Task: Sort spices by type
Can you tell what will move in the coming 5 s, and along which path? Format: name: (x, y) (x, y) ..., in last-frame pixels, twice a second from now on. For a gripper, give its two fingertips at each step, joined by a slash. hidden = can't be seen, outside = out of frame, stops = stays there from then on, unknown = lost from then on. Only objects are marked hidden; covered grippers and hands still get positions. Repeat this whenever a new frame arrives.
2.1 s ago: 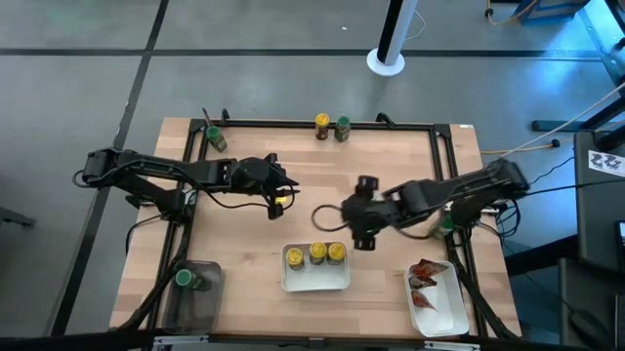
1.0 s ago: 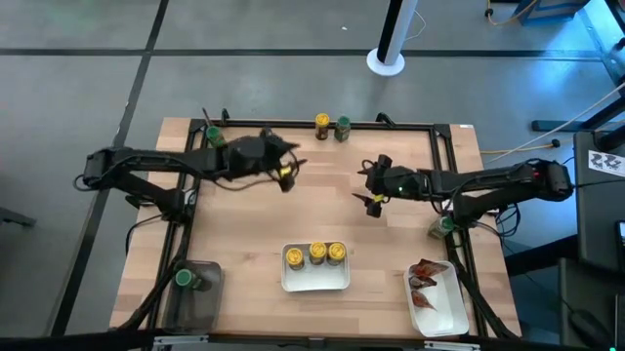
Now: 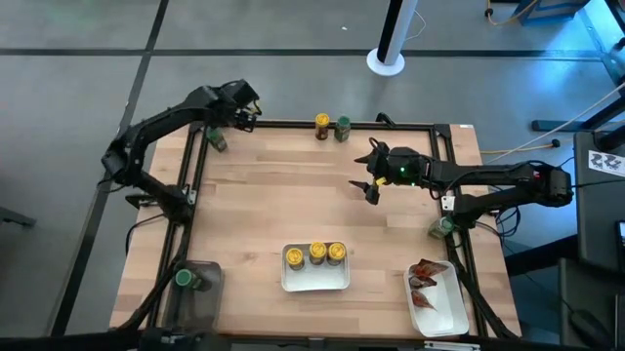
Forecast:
green-lidded spice jar: (216, 138) (216, 138) (216, 138) (222, 139) (228, 140) (233, 142) (238, 144) (242, 145) hidden hidden hidden
robot's left gripper: (217, 112)/(236, 118) (208, 124)/(226, 131) (206, 131)/(223, 138) (215, 135)/(231, 143) (221, 134)/(236, 143) (225, 138)/(236, 145) (233, 141)/(241, 148) (248, 149)/(255, 158) (250, 169)/(256, 178) (249, 198)/(254, 208) (252, 210)/(256, 221)

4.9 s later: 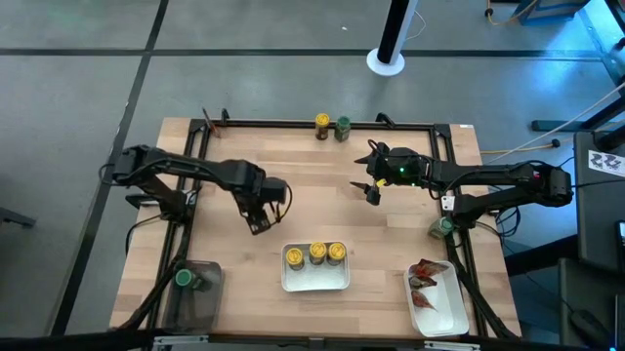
robot's left gripper: (253, 207)/(257, 217) (248, 225)/(252, 237) (226, 253)/(232, 264) (204, 271)/(212, 282) (200, 270)/(208, 281) (205, 272)/(213, 283) (205, 271)/(214, 284) (198, 271)/(209, 283) (232, 232)/(242, 243) (253, 185)/(264, 199) (284, 159)/(292, 173)
robot's right gripper: (350, 182)/(355, 162) (350, 182)/(355, 162) (350, 182)/(355, 162) (348, 179)/(353, 159) (347, 178)/(352, 157) (347, 178)/(352, 157) (347, 178)/(352, 157) (347, 178)/(352, 157) (347, 178)/(352, 157) (347, 178)/(352, 157) (348, 161)/(358, 142)

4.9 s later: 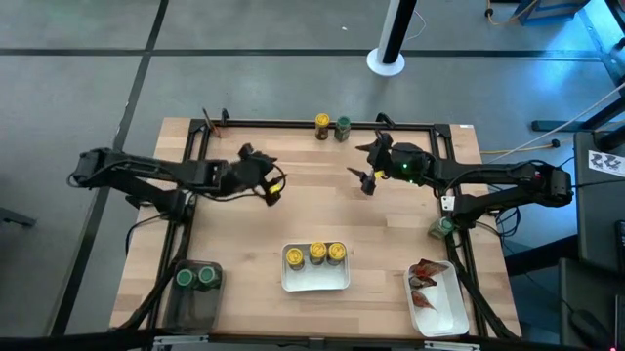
green-lidded spice jar: (342, 129) (342, 129) (342, 129) (342, 129) (342, 129) (342, 129) (339, 133) (331, 156) (321, 189) (315, 204) (311, 206)
robot's left gripper: (278, 161)/(286, 175) (286, 145)/(294, 158) (285, 148)/(293, 163) (285, 148)/(292, 163) (285, 148)/(292, 163) (285, 148)/(292, 163) (285, 148)/(292, 163) (292, 164)/(295, 181) (295, 182)/(297, 199) (305, 199)/(305, 216) (308, 198)/(308, 215)
robot's right gripper: (347, 166)/(356, 147) (351, 130)/(364, 114) (339, 114)/(353, 102) (337, 123)/(351, 112) (337, 125)/(348, 116) (338, 124)/(346, 117) (336, 128)/(343, 120) (326, 155)/(331, 143) (317, 197)/(318, 183) (312, 205)/(312, 190) (309, 211)/(308, 196)

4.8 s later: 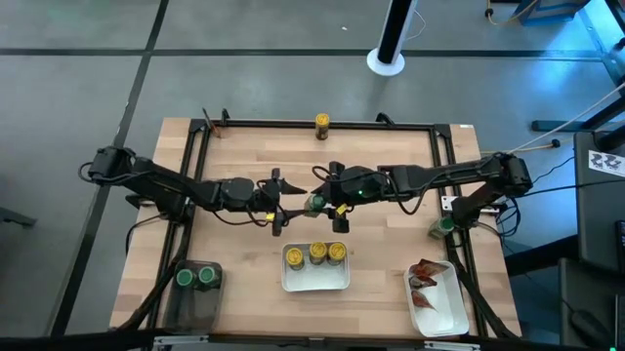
green-lidded spice jar: (314, 205) (306, 207) (303, 210) (303, 211) (296, 206) (279, 229) (262, 252) (264, 273) stops
robot's left gripper: (307, 194)/(308, 211) (309, 200)/(309, 217) (309, 201)/(309, 216) (309, 203)/(309, 215) (302, 200)/(302, 212) (283, 212)/(284, 225) (267, 245)/(266, 258) (272, 269)/(274, 282) (269, 274)/(273, 286) (267, 266)/(271, 278) (268, 263)/(273, 274)
robot's right gripper: (312, 209)/(312, 194) (304, 212)/(304, 197) (301, 215)/(301, 200) (300, 216)/(299, 200) (320, 212)/(318, 187) (345, 214)/(344, 190) (342, 215)/(341, 191) (337, 219)/(335, 195) (332, 216)/(330, 192) stops

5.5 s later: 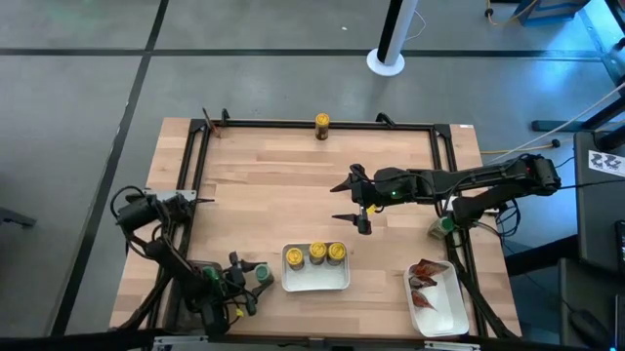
robot's left gripper: (268, 265)/(274, 281) (267, 270)/(271, 288) (267, 269)/(269, 287) (267, 271)/(268, 288) (269, 272)/(271, 290) (268, 272)/(270, 289) (270, 273)/(271, 286) (260, 284)/(262, 297) (227, 301)/(233, 313) (200, 297)/(208, 306) (192, 293)/(202, 301)

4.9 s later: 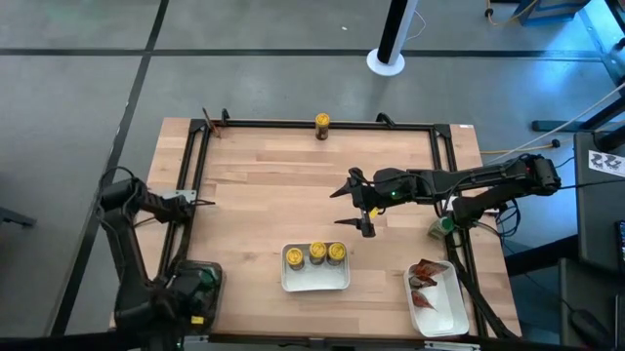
robot's left gripper: (191, 297)/(202, 305) (187, 289)/(197, 297) (188, 291)/(200, 300) (183, 288)/(195, 298) (184, 287)/(195, 297) (185, 288)/(198, 298) (179, 282)/(195, 295) (219, 252)/(233, 266) (251, 197)/(265, 213) (264, 158)/(274, 175) (275, 137)/(282, 155)
robot's right gripper: (334, 222)/(330, 198) (334, 222)/(330, 197) (334, 222)/(330, 197) (334, 222)/(330, 197) (334, 222)/(330, 198) (334, 222)/(330, 198) (334, 222)/(330, 198) (334, 222)/(331, 198) (335, 217)/(334, 194) (334, 189)/(338, 166) (335, 160)/(343, 140)

